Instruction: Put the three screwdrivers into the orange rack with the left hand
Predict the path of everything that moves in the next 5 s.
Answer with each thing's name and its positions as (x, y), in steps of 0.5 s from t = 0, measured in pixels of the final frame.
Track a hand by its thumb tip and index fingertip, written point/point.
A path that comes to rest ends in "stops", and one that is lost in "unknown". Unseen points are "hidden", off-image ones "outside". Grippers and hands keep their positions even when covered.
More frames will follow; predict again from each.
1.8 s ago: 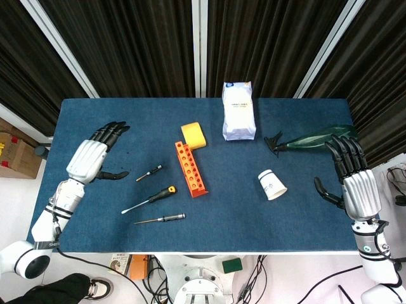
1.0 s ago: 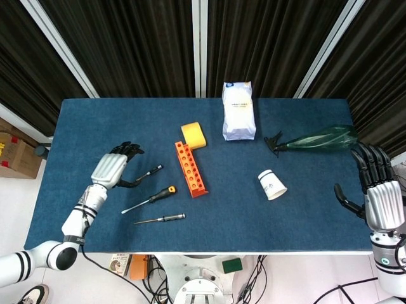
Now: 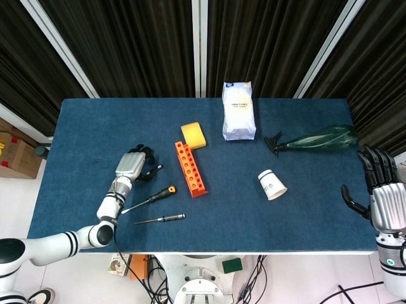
small black precision screwdriver: (150, 173) (150, 173) (150, 173) (151, 173) (150, 170) (155, 158) (166, 147) (181, 142) stops
left robot hand: (154, 174)/(154, 163) (156, 172)/(156, 167) (158, 172)/(158, 167) (159, 172)/(159, 167) (157, 172)/(157, 167) (158, 159)/(158, 153) (166, 148)/(166, 142) (180, 143)/(180, 137) stops
right robot hand: (343, 185)/(358, 151) (346, 185)/(360, 151) (345, 184)/(360, 151) (346, 184)/(360, 150) (345, 184)/(360, 150) (345, 184)/(360, 150) (346, 184)/(361, 151) (349, 184)/(364, 151) (352, 183)/(369, 151) (350, 184)/(364, 151) (348, 183)/(363, 150)

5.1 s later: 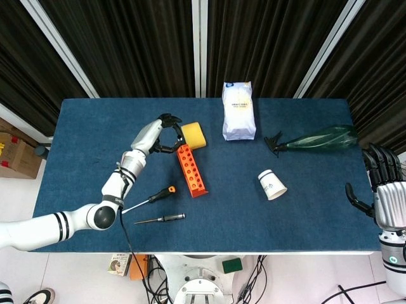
black screwdriver with silver cap: (161, 219) (161, 219) (161, 219) (161, 219) (161, 219) (161, 219) (161, 219) (161, 219) (162, 219) (162, 215) (162, 210)
left robot hand: (181, 142)/(180, 137) (180, 144)/(180, 139) (182, 149)/(183, 128) (172, 155)/(176, 132) (141, 190)/(143, 176) (154, 216)/(157, 206) (166, 220)/(169, 210) (170, 220)/(172, 211) (173, 219)/(174, 213) (173, 219)/(174, 213) (169, 214)/(171, 208)
right robot hand: (348, 183)/(362, 150) (347, 184)/(362, 150) (348, 183)/(362, 150) (351, 182)/(367, 149) (356, 181)/(374, 148) (354, 183)/(371, 150) (352, 183)/(369, 151) (350, 184)/(364, 151) stops

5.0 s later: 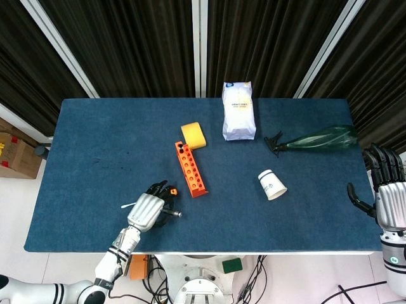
black screwdriver with silver cap: (162, 210) (160, 198) (152, 173) (172, 155) (189, 147) (192, 146) (190, 148) (187, 151) (185, 157) (188, 164) (193, 168)
left robot hand: (169, 214)/(171, 208) (161, 201)/(162, 193) (152, 174)/(150, 167) (172, 156)/(170, 149) (189, 149)/(187, 141) (191, 148)/(189, 140) (189, 150)/(187, 143) (185, 153)/(183, 146) (184, 160)/(181, 152) (183, 165)/(181, 158) (182, 165)/(179, 160)
right robot hand: (350, 184)/(363, 151) (346, 183)/(361, 149) (345, 183)/(360, 149) (343, 181)/(358, 148) (341, 181)/(356, 148) (342, 181)/(357, 148) (341, 181)/(354, 148) (338, 180)/(351, 147) (337, 180)/(349, 147) stops

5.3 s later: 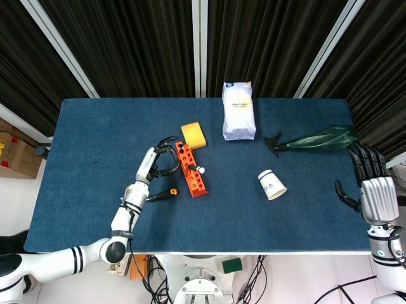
left robot hand: (180, 163)/(177, 158) (179, 176)/(180, 154) (189, 177)/(191, 159) (197, 176)/(199, 161) (198, 176)/(200, 163) (199, 178)/(203, 166) (200, 176)/(201, 167) (199, 176)/(201, 167) (199, 175)/(200, 167) stops

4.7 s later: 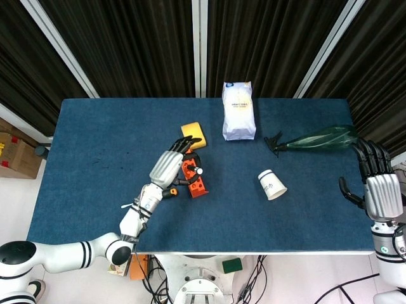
black screwdriver with silver cap: (192, 168) (192, 167) (191, 165) (189, 164) (188, 164) (188, 164) (187, 162) stops
left robot hand: (199, 174)/(199, 166) (198, 171)/(199, 162) (196, 169)/(196, 160) (194, 167)/(194, 158) (192, 166)/(192, 157) (192, 165)/(191, 156) (190, 163)/(193, 150) (181, 162)/(184, 144) (160, 184)/(166, 163) (163, 202)/(166, 182) (170, 200)/(170, 188)

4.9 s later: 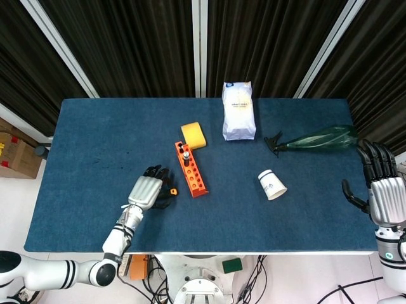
black screwdriver with orange cap: (152, 198) (152, 198) (151, 190) (149, 181) (151, 176) (164, 178) (183, 168) (188, 164) (192, 162) stops
left robot hand: (170, 201)/(170, 188) (169, 198)/(169, 189) (166, 193)/(166, 184) (159, 184)/(159, 175) (156, 178)/(156, 168) (166, 181)/(166, 170) (184, 170)/(183, 158) (190, 167)/(189, 154) (194, 164)/(193, 152) (195, 164)/(193, 152) (192, 165)/(190, 151)

